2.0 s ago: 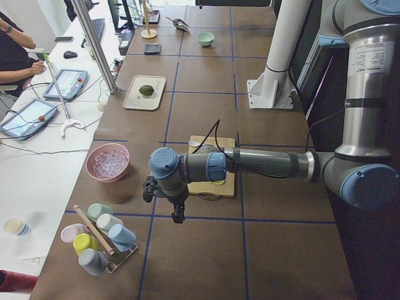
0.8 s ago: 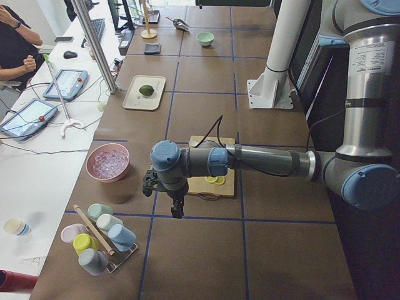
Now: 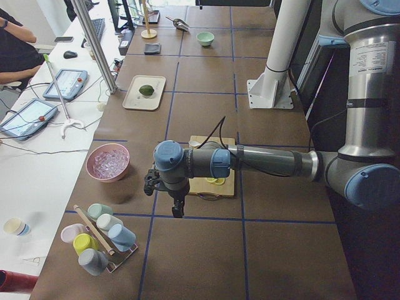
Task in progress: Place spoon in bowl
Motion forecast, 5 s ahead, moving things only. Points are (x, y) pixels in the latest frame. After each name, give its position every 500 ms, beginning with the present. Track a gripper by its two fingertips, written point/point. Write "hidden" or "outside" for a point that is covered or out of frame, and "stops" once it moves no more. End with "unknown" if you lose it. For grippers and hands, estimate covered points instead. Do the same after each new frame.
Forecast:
green bowl: (205, 39) (205, 39) (205, 39) (205, 39) (205, 39) (203, 39) (202, 47) (202, 62) (201, 78) (201, 85) (201, 86)
robot's left gripper: (182, 214)/(185, 192) (182, 214)/(186, 192) (182, 214)/(186, 192) (182, 213)/(186, 192) (182, 213)/(186, 191) (182, 213)/(186, 191) (180, 212)/(185, 190) (179, 211)/(184, 189) (179, 211)/(184, 189) (179, 211)/(184, 189) (180, 206)/(185, 185)
robot's right gripper: (201, 11)/(200, 7) (200, 20)/(200, 16) (202, 33)/(202, 28) (203, 38)/(203, 34) (204, 38)/(204, 37) (203, 36)/(203, 36) (204, 49)/(204, 49) (207, 72)/(207, 71) (205, 81)/(205, 81) stops

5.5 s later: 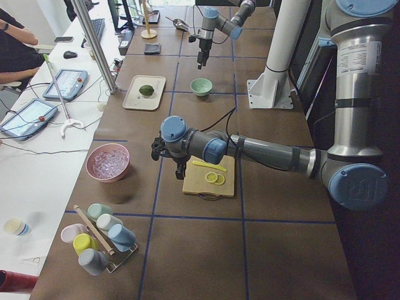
white spoon: hidden (203, 146) (203, 146) (203, 146) (203, 146) (203, 142) (202, 125) (202, 109) (201, 93) (202, 81) hidden
robot's left gripper: (182, 180)/(186, 160) (191, 155)/(194, 139) (198, 146)/(203, 133) (201, 149)/(206, 137) (201, 151)/(205, 141) (203, 149)/(204, 146) (203, 143)/(203, 141) (200, 113)/(200, 111) (201, 90)/(202, 88) (203, 83)/(203, 81) (200, 84)/(203, 75)
robot's right gripper: (199, 72)/(203, 69) (199, 55)/(203, 52) (199, 47)/(202, 43) (200, 46)/(202, 43) (199, 47)/(202, 43) (199, 47)/(202, 43) (199, 47)/(202, 43) (197, 44)/(199, 40) (195, 44)/(197, 40) (193, 44)/(195, 40) (191, 44)/(193, 40)

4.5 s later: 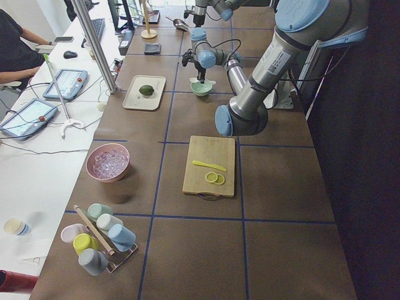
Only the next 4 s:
white spoon: (202, 81) hidden hidden hidden (206, 88) stops
robot's left gripper: (203, 83)/(203, 81) (200, 84)/(203, 75) (189, 99)/(194, 88) (177, 126)/(183, 114) (164, 164)/(173, 149) (156, 201)/(165, 182) (165, 214)/(171, 192) (176, 215)/(180, 192) (178, 214)/(181, 192)
robot's right gripper: (193, 44)/(195, 40) (191, 44)/(193, 40) (193, 42)/(195, 38) (194, 30)/(196, 27) (195, 18)/(196, 13) (198, 13)/(197, 7) stops

